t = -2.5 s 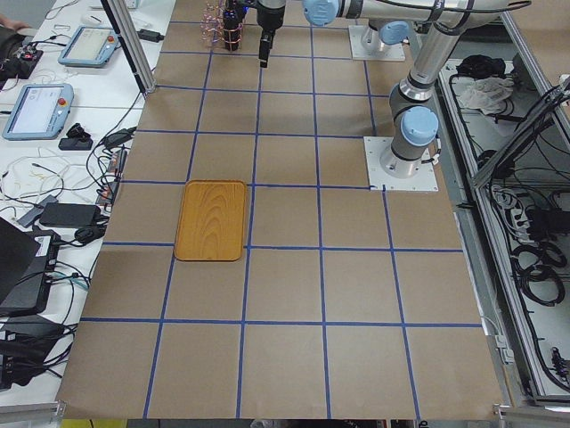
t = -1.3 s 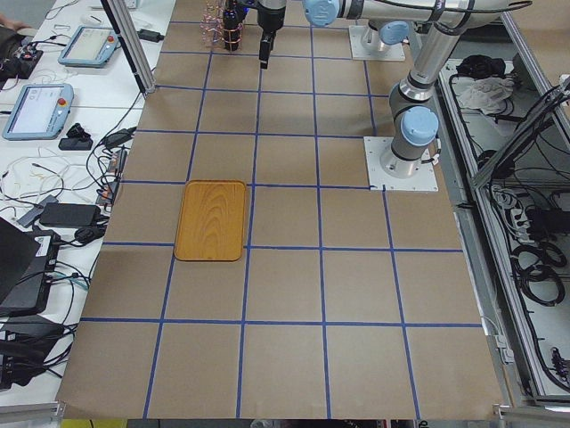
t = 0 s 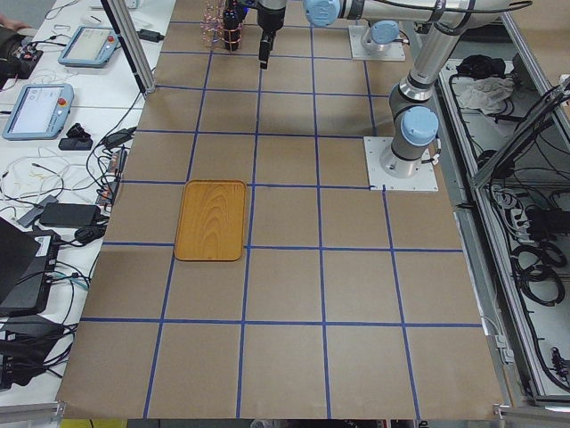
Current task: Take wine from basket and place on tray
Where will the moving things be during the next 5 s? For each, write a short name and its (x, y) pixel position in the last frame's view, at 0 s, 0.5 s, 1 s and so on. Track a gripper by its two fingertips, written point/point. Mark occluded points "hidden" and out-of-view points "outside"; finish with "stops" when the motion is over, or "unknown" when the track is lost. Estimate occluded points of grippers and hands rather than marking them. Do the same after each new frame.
dark wine bottle: (232, 20) (232, 20) (232, 20) (232, 17) (231, 10) hidden hidden hidden hidden (284, 67) (288, 85)
robot's left gripper: (264, 69)/(269, 51) (264, 69)/(269, 51) (264, 69)/(269, 52) (264, 69)/(269, 52) (263, 70)/(268, 52) (263, 70)/(268, 52) (262, 70)/(267, 52) (261, 71)/(265, 53) (258, 81)/(261, 62) (254, 99)/(254, 79) (252, 112)/(254, 91)
robot's right gripper: outside outside outside outside outside outside outside outside (278, 10)/(280, 5) (286, 42)/(288, 37) (291, 63)/(293, 58)

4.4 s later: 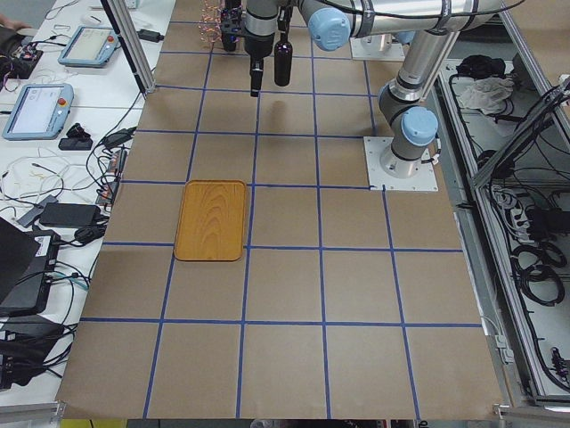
dark wine bottle: (283, 61) (287, 82) (288, 89) (287, 94) (286, 99) stops
robot's left gripper: (255, 94)/(256, 74) (252, 110)/(253, 89) (252, 114)/(254, 92) (253, 114)/(255, 93) (253, 115)/(255, 93) (255, 110)/(257, 88) (258, 89)/(260, 68) (271, 70)/(272, 51) (280, 73)/(281, 55) (286, 81)/(287, 64) (288, 82)/(289, 68)
robot's right gripper: (284, 33)/(286, 28) (290, 59)/(292, 54) (290, 69)/(293, 64) (291, 72)/(294, 67) (289, 73)/(296, 59) (280, 51)/(286, 38) (273, 7)/outside outside outside outside outside

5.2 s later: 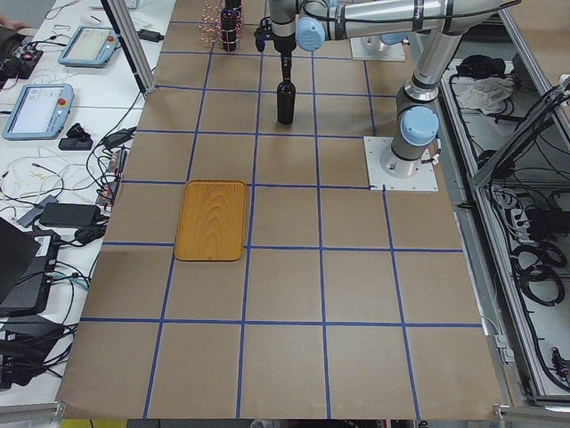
dark wine bottle: (286, 99) (287, 99) (276, 95) (248, 107) (228, 134) (217, 167) (208, 197) (207, 199) stops
robot's left gripper: (288, 83)/(289, 69) (289, 81)/(289, 75) (281, 76)/(281, 70) (248, 82)/(249, 76) (221, 120)/(223, 113) (213, 163)/(215, 154) (207, 182)/(209, 173) (207, 186)/(209, 177) (206, 184)/(211, 164) (220, 130)/(228, 108) (240, 78)/(246, 59)

